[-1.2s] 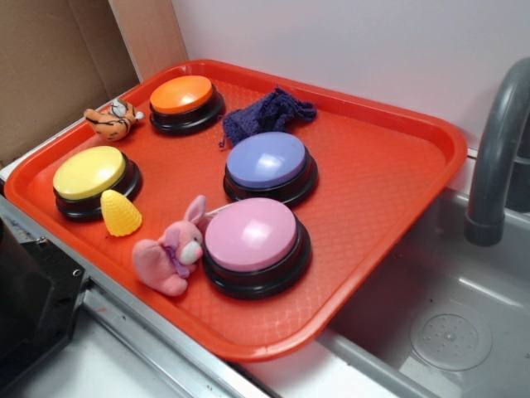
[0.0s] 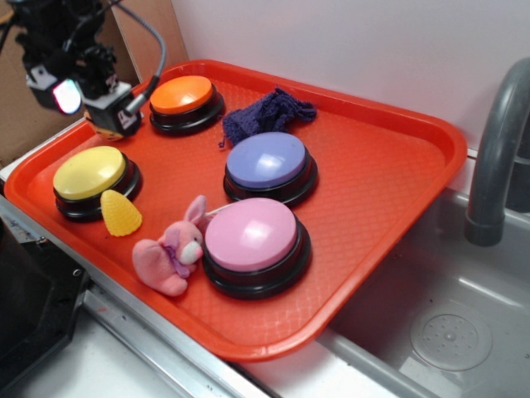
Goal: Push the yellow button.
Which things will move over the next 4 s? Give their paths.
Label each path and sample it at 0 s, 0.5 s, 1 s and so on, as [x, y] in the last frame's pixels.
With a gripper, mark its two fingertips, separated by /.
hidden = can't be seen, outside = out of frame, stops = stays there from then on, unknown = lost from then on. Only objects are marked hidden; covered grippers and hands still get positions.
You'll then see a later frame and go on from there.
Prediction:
robot's right gripper: [72, 118]/[122, 133] [66, 155]/[110, 170] [84, 159]/[126, 174] [38, 120]/[80, 131] [22, 102]/[66, 110] [3, 94]/[46, 103] outside/[33, 97] outside/[24, 88] outside/[20, 81]

